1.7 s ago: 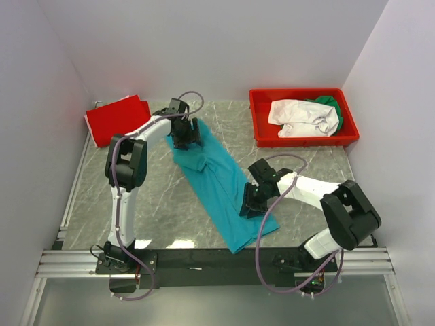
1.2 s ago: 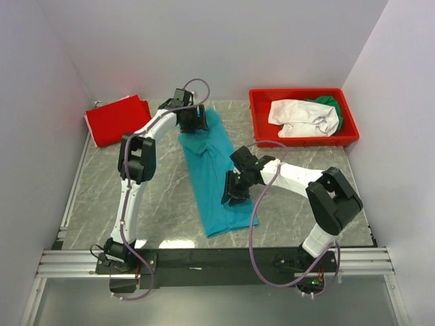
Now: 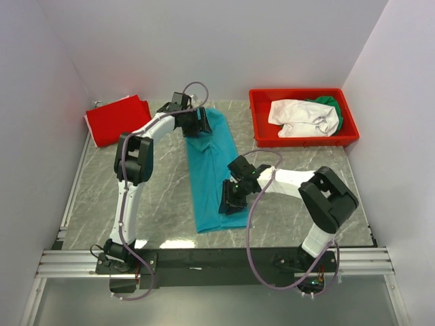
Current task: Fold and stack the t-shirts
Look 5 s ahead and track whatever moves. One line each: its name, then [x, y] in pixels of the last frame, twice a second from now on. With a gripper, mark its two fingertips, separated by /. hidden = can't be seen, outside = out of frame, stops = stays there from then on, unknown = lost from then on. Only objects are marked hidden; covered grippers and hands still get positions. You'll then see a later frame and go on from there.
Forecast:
robot's left gripper: [199, 136]/[212, 133] [202, 133]/[214, 130] [185, 130]/[200, 127] [176, 192]/[193, 189] [180, 207]/[198, 203] [181, 219]/[199, 215] [183, 223]/[199, 219] [185, 227]/[196, 224] [196, 225]/[196, 225] [193, 230]/[193, 230] [195, 208]/[195, 208]
robot's right gripper: [219, 212]/[225, 213] [213, 206]/[219, 207] [222, 202]/[228, 203] [244, 222]/[251, 223] [242, 222]/[249, 223] [240, 222]/[247, 223] [243, 225]/[243, 225] [242, 225]/[242, 225] [243, 226]/[243, 226] [247, 227]/[247, 227] [241, 205]/[241, 205]

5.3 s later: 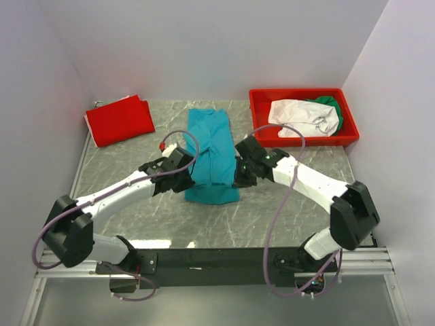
teal t-shirt: [211, 158] [209, 151] [209, 147] stops
robot's left gripper: [191, 185]/[191, 185] [188, 166]/[188, 166] [188, 155]/[188, 155] [178, 152]/[194, 146] [171, 156]/[189, 149] [169, 179]/[185, 173] [170, 178]/[187, 172] [171, 178]/[187, 173] [173, 178]/[186, 174] [179, 179]/[186, 177] [185, 178]/[185, 178]
robot's right gripper: [234, 186]/[234, 186] [230, 166]/[230, 166] [229, 156]/[229, 156] [229, 152]/[233, 153] [238, 145]/[245, 147] [231, 177]/[238, 178] [228, 178]/[235, 180] [226, 183]/[232, 185] [229, 184]/[229, 184] stops

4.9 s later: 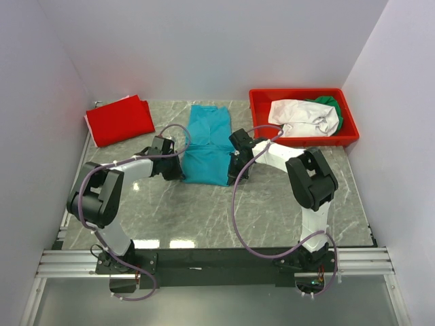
teal t-shirt: [208, 145] [209, 158] [210, 173] [209, 183] [208, 184] [208, 181] [209, 177] [209, 174] [208, 167] [206, 158] [204, 152]
robot's left gripper: [184, 178]/[184, 178] [184, 188]/[184, 188] [188, 208]/[188, 208] [187, 216]/[187, 216] [187, 212]/[187, 212] [187, 202]/[187, 202] [182, 186]/[182, 186] [181, 172]/[181, 172] [179, 161]/[179, 161] [178, 148]/[178, 148] [170, 134]/[184, 123]
robot's right gripper: [228, 184]/[228, 184] [233, 192]/[233, 192] [239, 209]/[239, 209] [243, 213]/[243, 213] [245, 202]/[245, 202] [246, 186]/[246, 186] [239, 168]/[239, 168] [236, 156]/[236, 156] [232, 147]/[232, 147] [231, 141]/[231, 141] [225, 125]/[234, 129]

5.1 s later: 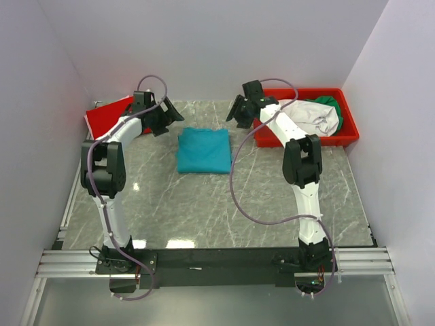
teal t-shirt: [204, 151] [204, 151] [204, 151] [204, 151] [205, 151] [205, 151] [204, 151] [193, 143] [176, 125] [156, 115] [136, 113]
robot's left gripper: [169, 131]/[183, 120] [168, 145]/[183, 135] [170, 153]/[184, 144] [170, 157]/[185, 148] [174, 155]/[187, 146] [185, 153]/[198, 145] [195, 153]/[195, 153] [182, 141]/[182, 141] [165, 117]/[165, 117] [147, 106]/[147, 106] [120, 107]/[120, 107]
robot's right gripper: [226, 121]/[236, 126] [229, 126]/[235, 128] [214, 144]/[215, 145] [215, 160]/[216, 160] [216, 161]/[217, 161] [216, 161]/[217, 161] [215, 161]/[217, 161] [220, 158]/[229, 160] [226, 163]/[235, 165] [228, 168]/[237, 171] [229, 171]/[238, 173]

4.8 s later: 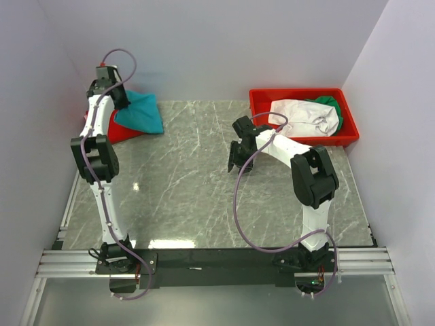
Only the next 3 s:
teal t-shirt: [139, 113] [128, 113] [118, 114] stops
robot's left gripper: [127, 106]/[127, 106] [110, 107]/[110, 107] [93, 113]/[111, 104] [79, 113]/[99, 101] [141, 123]/[163, 116] [159, 144]/[182, 140] [157, 146]/[179, 141]
robot's right gripper: [229, 171]/[238, 174] [229, 171]/[238, 174] [229, 170]/[238, 172] [233, 161]/[242, 163] [243, 154]/[253, 157] [246, 150]/[256, 154] [248, 147]/[258, 150]

